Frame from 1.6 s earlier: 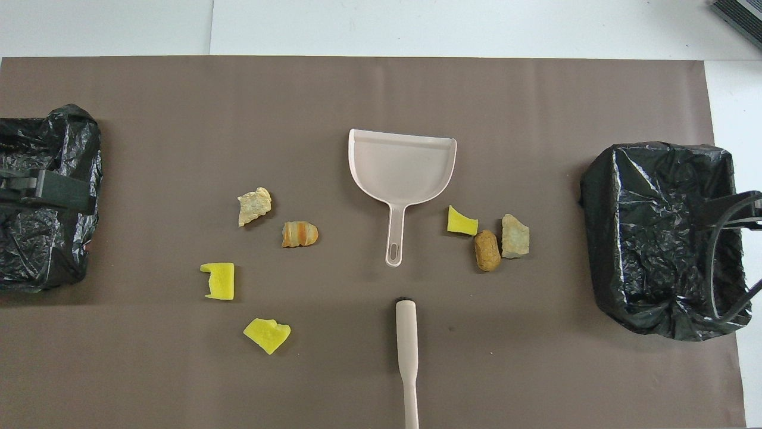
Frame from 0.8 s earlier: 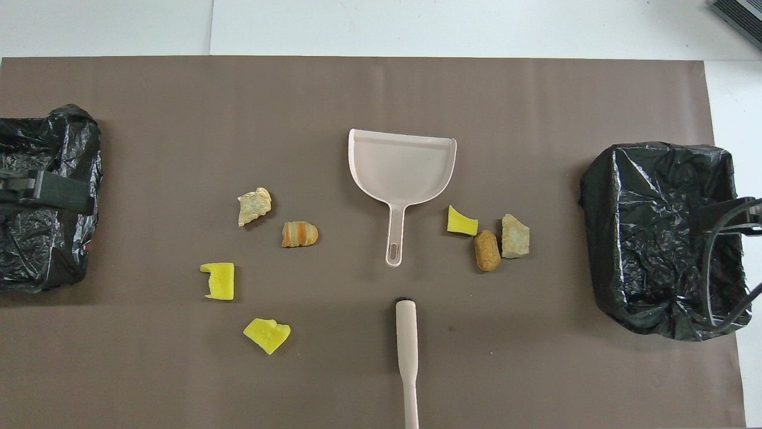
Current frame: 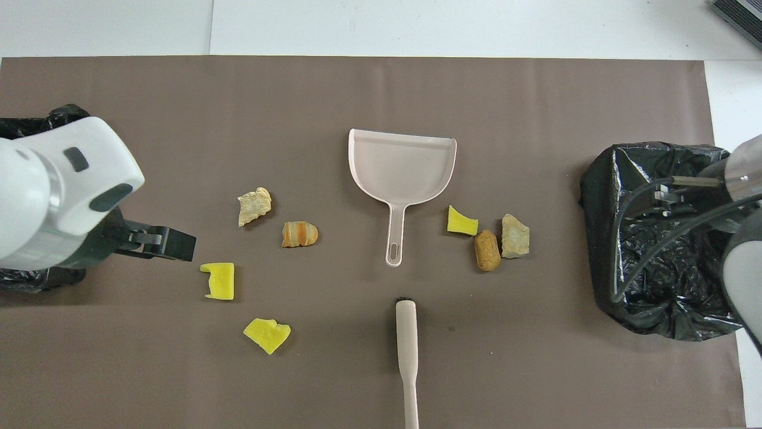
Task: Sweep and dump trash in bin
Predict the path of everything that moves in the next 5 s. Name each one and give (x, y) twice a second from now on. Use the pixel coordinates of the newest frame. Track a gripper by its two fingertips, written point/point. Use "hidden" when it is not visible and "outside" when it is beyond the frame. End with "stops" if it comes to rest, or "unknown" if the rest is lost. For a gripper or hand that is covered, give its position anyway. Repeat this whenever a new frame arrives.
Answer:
beige dustpan: (401, 175) (401, 175) (401, 175) (401, 175) (401, 175) (401, 175) (404, 177) (395, 173) (400, 167) (426, 212) (424, 263)
beige hand brush: (408, 371) (408, 371) (408, 371) (408, 371) (408, 371) (408, 371) (400, 371) (340, 379) (290, 385) (283, 378) (270, 338)
robot's left gripper: (185, 251)/(115, 243) (315, 322)/(256, 314) (388, 380)/(337, 373) (431, 411)/(383, 404) (434, 405)/(390, 400) (429, 394)/(393, 391) (415, 391)/(403, 390) (348, 404)/(335, 405) (300, 401)/(288, 408) (298, 396)/(288, 405) (299, 345)/(290, 355)
robot's right gripper: (688, 224)/(622, 217) (574, 197)/(519, 185) (479, 190)/(433, 175) (418, 209)/(373, 197) (420, 243)/(376, 237) (419, 246)/(379, 238) (407, 246)/(388, 243) (406, 240)/(390, 240) (450, 232)/(435, 239) (514, 237)/(508, 252) (513, 273)/(511, 289)

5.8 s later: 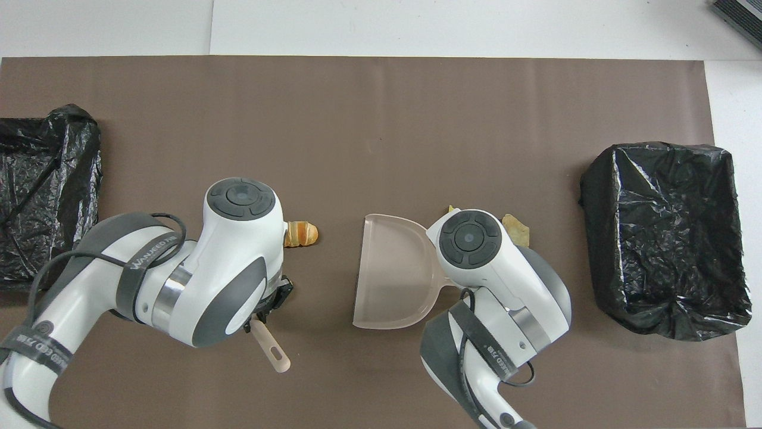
beige dustpan: (402, 273) (393, 272) (393, 272) (393, 272) (394, 268) (394, 264) stops
beige hand brush: (239, 306) (194, 291) (266, 298) (327, 301) (315, 280) (293, 254) (249, 221) (275, 226) (314, 245) (352, 265) (351, 262)
pale crumpled food scrap: hidden (254, 206) (254, 206) (254, 206) (254, 206) (254, 206) (265, 214) (295, 236) hidden hidden hidden
orange striped croissant piece: (300, 234) (300, 234) (300, 234) (340, 224) (346, 220) (350, 217) (351, 214) (351, 214) (366, 229) hidden (392, 250)
notched yellow sponge piece: hidden (224, 275) hidden (354, 276) (364, 276) (373, 274) (375, 266) (374, 267) (374, 279) hidden (374, 281)
broad yellow sponge piece: hidden (269, 287) (314, 288) (378, 287) (390, 286) (399, 284) (399, 281) (398, 282) (400, 285) stops
robot's left gripper: (259, 318)/(247, 325) (210, 307)/(197, 312) (270, 313)/(258, 316) (335, 315)/(323, 316) (348, 319)/(336, 317) (301, 272)/(288, 270) (197, 219)/(185, 215) (226, 225)/(216, 220) (313, 262)/(304, 255) (359, 296)/(348, 291) (364, 279)/(352, 277)

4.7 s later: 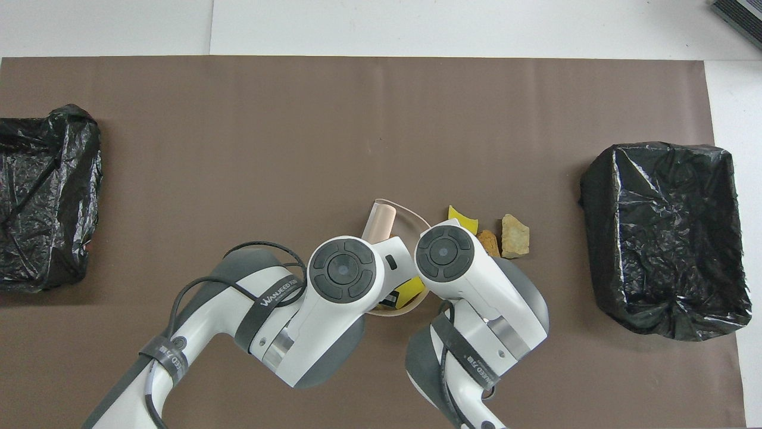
beige dustpan: (394, 260) (394, 260) (392, 259) (393, 258) (393, 257) (403, 248) (436, 219) (552, 207) (704, 206) (756, 232) (761, 242)
beige hand brush: (362, 268) (344, 259) (297, 285) (342, 303) (351, 308) (330, 312) (331, 339) (341, 365) (350, 384) stops
pale crumpled food scrap: hidden hidden (345, 278) hidden hidden (375, 265) (403, 242) (525, 233) (688, 236) hidden (761, 269)
orange striped croissant piece: hidden (392, 250) (388, 248) (386, 245) (384, 242) (393, 230) (426, 200) (546, 186) (705, 184) hidden (761, 226)
notched yellow sponge piece: hidden (374, 281) (372, 279) (384, 275) (388, 275) (395, 264) (427, 236) (550, 226) (714, 228) hidden hidden
broad yellow sponge piece: (406, 290) (404, 286) (402, 283) (407, 271) (410, 265) (420, 253) (457, 226) hidden hidden hidden hidden
robot's left gripper: (367, 292)/(356, 288) (351, 275)/(339, 274) (297, 297)/(284, 299) (361, 330)/(349, 331) (368, 317)/(355, 318) (343, 326)/(331, 328) (334, 351)/(320, 353) (368, 408)/(355, 409) (362, 411)/(350, 413) (360, 407)/(341, 408) (368, 360)/(318, 362)
robot's right gripper: (475, 285)/(469, 299) (475, 285)/(469, 299) (473, 282)/(468, 297) (470, 276)/(466, 292) (470, 277)/(466, 292) (473, 274)/(468, 289) (518, 248)/(512, 263) (633, 216)/(627, 233) outside outside outside

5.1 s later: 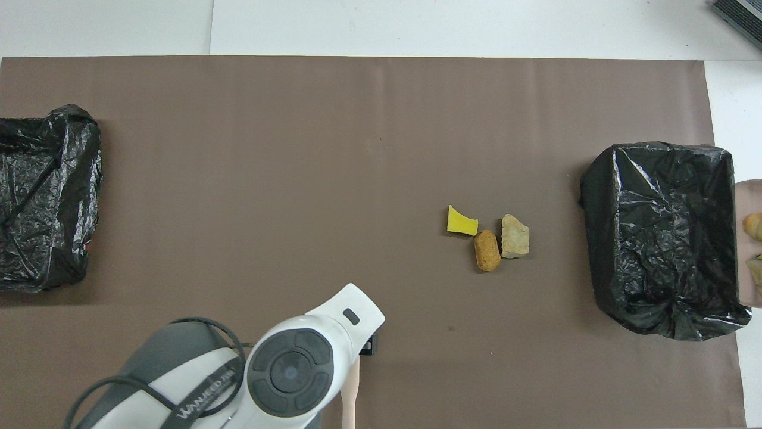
beige dustpan: (761, 243) (761, 243) (761, 245) (748, 242) (665, 210) (509, 164) (415, 171) (362, 176) (355, 178) stops
pale crumpled food scrap: (761, 269) (724, 271) (673, 240) (673, 240) hidden hidden (673, 240) stops
orange striped croissant piece: (761, 226) (726, 242) (694, 284) (694, 284) (694, 284) hidden (694, 284) stops
notched yellow sponge piece: hidden (740, 257) (711, 260) (713, 265) hidden hidden (713, 265) stops
broad yellow sponge piece: hidden hidden (727, 237) (711, 230) hidden hidden (711, 230) stops
robot's left gripper: (359, 342)/(307, 342) (263, 275)/(195, 268) (162, 237)/(85, 232) (125, 224)/(49, 215) (110, 222)/(35, 211) (109, 222)/(34, 211) (109, 222)/(34, 211) (109, 222)/(34, 212) (110, 222)/(35, 211) (117, 205)/(43, 193) (214, 170)/(152, 156)
robot's right gripper: outside outside outside outside outside (573, 230)/(558, 242) (418, 245)/(401, 247) (353, 248)/(337, 246) (351, 250)/(334, 248) (381, 262)/(335, 261) (401, 323)/(347, 324)

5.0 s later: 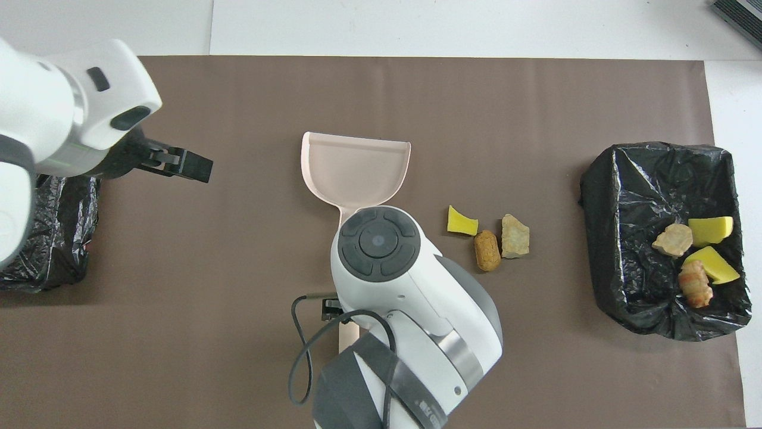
beige dustpan: (355, 179) (355, 179) (355, 179) (355, 179) (356, 179) (360, 178) (353, 178) (344, 190) (360, 215) (374, 235) (369, 245)
beige hand brush: (349, 387) (349, 387) (349, 387) (349, 387) (357, 385) (376, 378) (429, 356) (520, 310) (556, 279) (527, 273) (461, 287)
small yellow sponge wedge: (461, 222) (461, 222) (461, 222) (461, 222) (461, 222) (461, 222) (461, 222) (461, 222) (461, 222) (455, 220) (419, 217)
brown nugget: (487, 250) (487, 250) (487, 250) (487, 250) (487, 250) (487, 250) (487, 250) (487, 250) (487, 250) (476, 252) (414, 267)
pale bread chunk: (514, 237) (514, 237) (514, 237) (514, 237) (514, 237) (514, 237) (514, 237) (514, 237) (514, 237) (498, 239) (435, 255)
robot's left gripper: (204, 172)/(141, 157) (331, 197)/(283, 185) (366, 224)/(324, 212) (363, 229)/(321, 217) (365, 233)/(331, 223) (356, 230)/(342, 225) (327, 221)/(313, 214) (294, 225)/(285, 212) (302, 236)/(298, 220) (316, 248)/(315, 232) (309, 261)/(308, 246)
robot's right gripper: (401, 316)/(347, 316) (394, 405)/(342, 407) (381, 428)/(332, 428) outside (356, 428)/(342, 428) (361, 421)/(348, 420) (438, 409)/(424, 407) (538, 340)/(524, 341) (575, 307)/(561, 308) (543, 296)/(531, 297) (469, 314)/(457, 316)

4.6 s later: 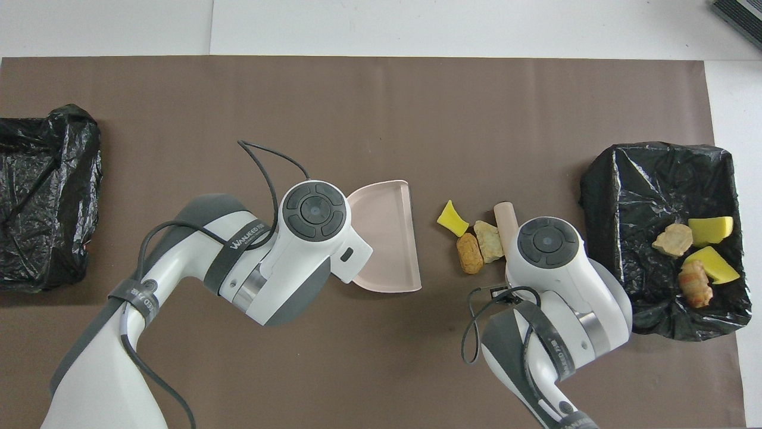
beige dustpan: (375, 238) (367, 247) (362, 248) (350, 242) (307, 220) (192, 193) hidden hidden hidden hidden hidden
beige hand brush: (518, 273) (445, 291) (416, 296) (452, 294) (489, 298) (454, 321) (409, 348) (396, 363) stops
small yellow sponge wedge: (451, 219) (411, 217) (390, 214) (377, 208) (336, 184) (219, 152) hidden hidden hidden hidden hidden
brown nugget: (469, 253) (399, 271) (361, 276) (342, 268) (300, 249) (188, 227) hidden hidden hidden hidden hidden
pale bread chunk: (489, 241) (420, 259) (385, 264) (370, 258) (331, 237) (220, 212) hidden hidden hidden hidden (28, 220)
robot's left gripper: (315, 250)/(314, 235) (308, 263)/(306, 247) (306, 263)/(304, 248) (291, 253)/(290, 238) (251, 235)/(251, 219) (131, 211)/(130, 194) outside outside outside outside outside
robot's right gripper: (532, 298)/(520, 299) (453, 321)/(442, 323) (413, 333)/(401, 335) (471, 335)/(458, 338) (526, 336)/(513, 341) (470, 356)/(457, 358) (407, 400)/(393, 400) (402, 401)/(390, 401) (398, 400)/(385, 400) (403, 401)/(381, 400) (409, 400)/(375, 400)

